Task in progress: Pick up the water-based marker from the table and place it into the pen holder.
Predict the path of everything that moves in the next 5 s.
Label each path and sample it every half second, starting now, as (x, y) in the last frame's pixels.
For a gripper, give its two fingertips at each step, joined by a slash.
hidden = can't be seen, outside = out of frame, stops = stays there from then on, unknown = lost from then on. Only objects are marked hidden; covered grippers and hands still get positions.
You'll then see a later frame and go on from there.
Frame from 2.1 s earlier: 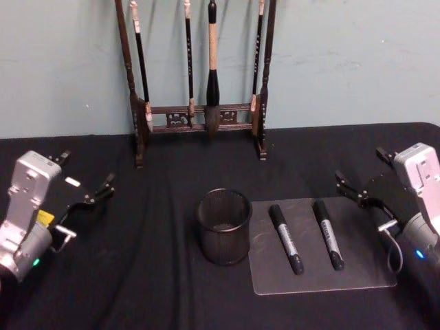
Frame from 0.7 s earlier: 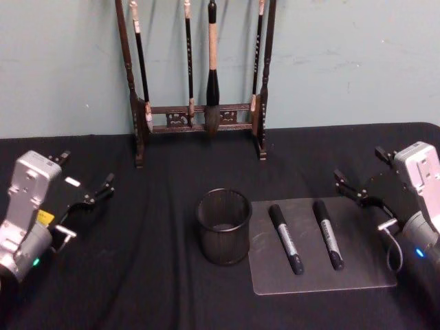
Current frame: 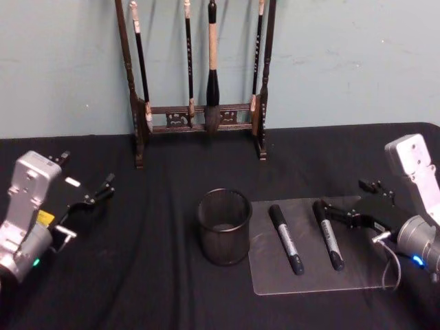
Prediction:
black marker with white label: (329, 234) (329, 234) (329, 234) (329, 234) (329, 234) (329, 234) (329, 234) (328, 234) (324, 206) (319, 160) (296, 145)
robot's right gripper: (327, 202)/(363, 183) (318, 220)/(353, 203) (316, 231)/(351, 214) (314, 238)/(350, 222) (312, 241)/(348, 225) (313, 241)/(348, 225) (321, 237)/(338, 229) (327, 235)/(334, 231) (324, 218)/(332, 215) (321, 161)/(328, 157) (298, 144)/(305, 139)

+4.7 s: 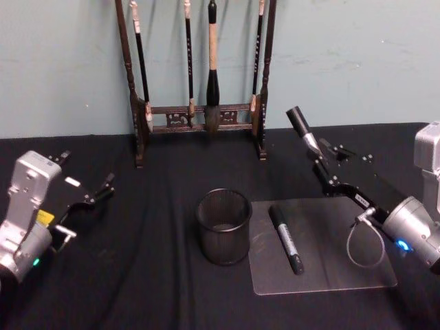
black marker with white label: (314, 147) (284, 143) (255, 142) (228, 150) (212, 161) (209, 177) (208, 185) (209, 198) (215, 214) (217, 217) (217, 217)
robot's right gripper: (313, 150)/(321, 146) (287, 141)/(294, 136) (253, 143)/(259, 137) (227, 153)/(232, 146) (211, 162)/(217, 156) (208, 180)/(213, 174) (208, 187)/(213, 182) (208, 188)/(213, 182) (200, 193)/(218, 174) (197, 198)/(222, 170) (205, 185)/(232, 158)

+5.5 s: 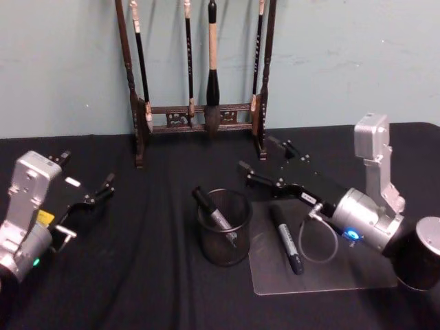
black marker with white label: (286, 239) (286, 239) (286, 239) (286, 239) (286, 239) (286, 239) (285, 239) (285, 239) (284, 237) (283, 225) (282, 214)
robot's right gripper: (240, 166)/(269, 142) (268, 182)/(299, 161) (272, 207)/(302, 185) (272, 226)/(301, 202) (271, 238)/(299, 214) (270, 244)/(298, 220) (269, 246)/(297, 222) (271, 244)/(295, 223) (278, 238)/(288, 229) (281, 236)/(287, 231) (279, 228)/(285, 223)

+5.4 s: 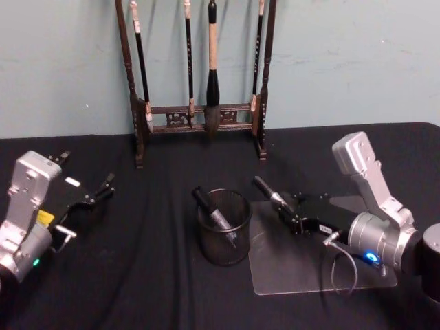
black marker with white label: (281, 205) (280, 179) (274, 157) (252, 154) (228, 158) (215, 166) (210, 174) (210, 176) (213, 187) (217, 200) (221, 213)
robot's right gripper: (277, 203)/(283, 199) (277, 173)/(284, 169) (271, 155)/(278, 150) (247, 150)/(253, 145) (221, 158)/(227, 153) (210, 167)/(216, 161) (205, 175)/(210, 170) (205, 176)/(211, 171) (199, 180)/(214, 166) (194, 185)/(220, 162) (199, 178)/(225, 155)

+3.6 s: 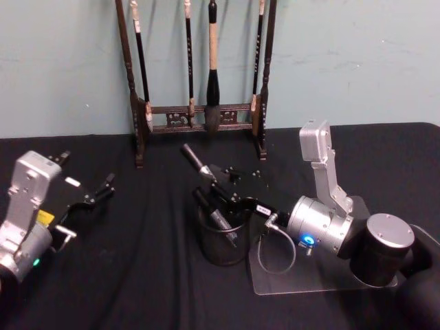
black marker with white label: (210, 176) (214, 189) (218, 203) (221, 213) stops
robot's right gripper: (205, 176)/(211, 171) (198, 181)/(216, 165) (194, 185)/(220, 162) (205, 172)/(232, 150) (249, 152)/(280, 132) (286, 158)/(320, 141) (293, 178)/(327, 161) (292, 189)/(326, 172) stops

